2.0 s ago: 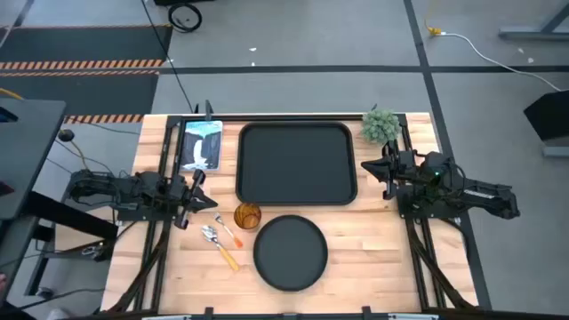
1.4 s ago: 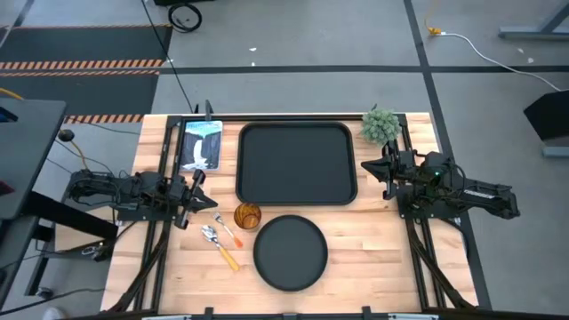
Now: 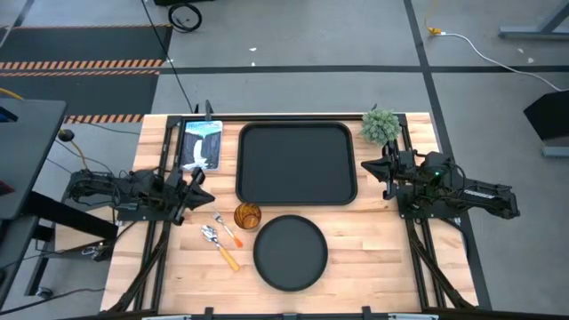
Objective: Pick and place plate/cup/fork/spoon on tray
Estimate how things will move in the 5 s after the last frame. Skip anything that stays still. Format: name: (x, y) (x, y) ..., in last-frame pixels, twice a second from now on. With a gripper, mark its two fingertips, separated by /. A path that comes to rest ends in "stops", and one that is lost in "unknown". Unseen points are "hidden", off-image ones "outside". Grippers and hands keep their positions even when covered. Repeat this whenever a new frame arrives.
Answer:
amber cup: (248, 216) (248, 216) (248, 216) (248, 216) (248, 216) (248, 216) (248, 216) (256, 203) (273, 182) (290, 161) (308, 140)
robot's left gripper: (215, 198)/(215, 199) (219, 192)/(218, 193) (232, 191)/(232, 196) (240, 198)/(241, 203) (246, 187)/(249, 197) (245, 198)/(249, 208) (241, 200)/(244, 208) (242, 205)/(242, 205) (255, 185)/(255, 186) (285, 152)/(285, 152) (307, 128)/(307, 129)
robot's right gripper: (362, 164)/(362, 163) (377, 151)/(377, 151) (383, 129)/(384, 128) (365, 136)/(365, 135) (353, 137)/(353, 137) (349, 146)/(349, 145) (349, 146)/(349, 145) (348, 147)/(348, 146) (344, 145)/(345, 144) (345, 143)/(346, 142) (347, 149)/(348, 148)

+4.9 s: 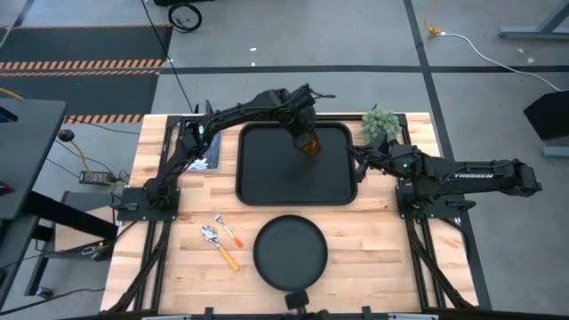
amber cup: (309, 141) (305, 133) (303, 137) (307, 136) (308, 136) (308, 136) (313, 137) (321, 138) (326, 136) (329, 136) (334, 136)
robot's left gripper: (305, 131)/(305, 132) (300, 124)/(300, 125) (300, 127)/(301, 130) (303, 120)/(305, 128) (295, 126)/(295, 134) (294, 133)/(295, 141) (302, 134)/(303, 142) (310, 133)/(311, 142) (315, 137)/(316, 145) (317, 136)/(319, 144) (323, 133)/(325, 142)

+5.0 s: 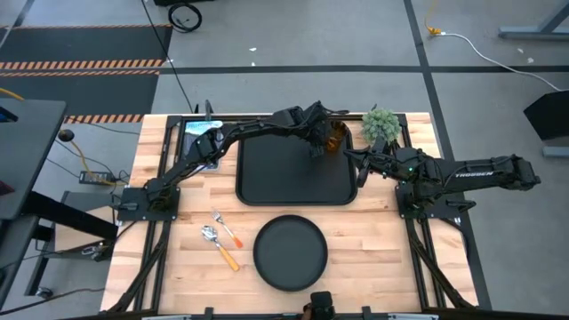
robot's left gripper: (323, 133)/(325, 142) (319, 132)/(320, 139) (300, 171)/(300, 173) (284, 212)/(284, 215) (283, 220)/(282, 222) (272, 211)/(272, 214) (252, 216)/(254, 218) (254, 220)/(262, 226) (257, 230)/(263, 235) (258, 235)/(263, 238) (259, 236)/(260, 237)
robot's right gripper: (344, 152)/(345, 151) (345, 152)/(345, 151) (345, 160)/(345, 159) (345, 167)/(345, 166) (351, 172)/(351, 171) (351, 178)/(351, 177) stops

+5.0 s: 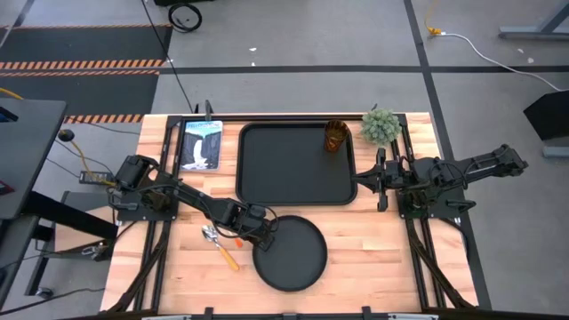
round black plate: (290, 253) (293, 254) (298, 209) (303, 176) (303, 171) (303, 170) (304, 171) (310, 171) (317, 172) stops
robot's left gripper: (259, 236)/(260, 237) (265, 231)/(265, 231) (273, 191)/(273, 191) (273, 161)/(273, 161) (276, 158)/(276, 158) (273, 157)/(279, 159) (260, 164)/(265, 168) (271, 166)/(275, 170) (280, 167)/(284, 171) (260, 184)/(265, 187) (243, 215)/(248, 217)

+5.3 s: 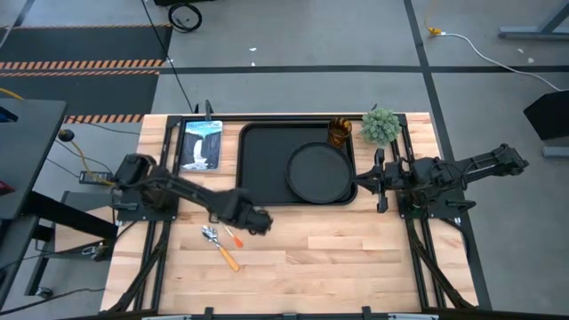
small fork with orange handle: (229, 230) hidden hidden (229, 230) (229, 230) (229, 236) (230, 234) (231, 222) (247, 199) (263, 175) (272, 166)
robot's left gripper: (241, 218)/(247, 219) (230, 230)/(235, 228) (225, 231)/(236, 228) (227, 231)/(235, 229) (229, 231)/(234, 231) (231, 235)/(232, 235) (231, 234)/(232, 234) (232, 222)/(233, 222) (247, 190)/(249, 190) (263, 172)/(264, 172) (276, 162)/(277, 162)
robot's right gripper: (350, 180)/(350, 179) (351, 184)/(351, 183) (353, 192)/(352, 191) stops

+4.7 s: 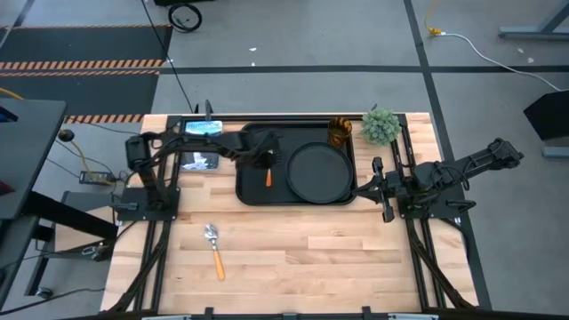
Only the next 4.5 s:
robot's left gripper: (270, 165)/(272, 165) (278, 166)/(280, 166) (278, 169)/(280, 169) (278, 170)/(283, 170) (261, 215)/(265, 215) (236, 247)/(237, 247) (217, 246)/(217, 246) (216, 252)/(219, 252) stops

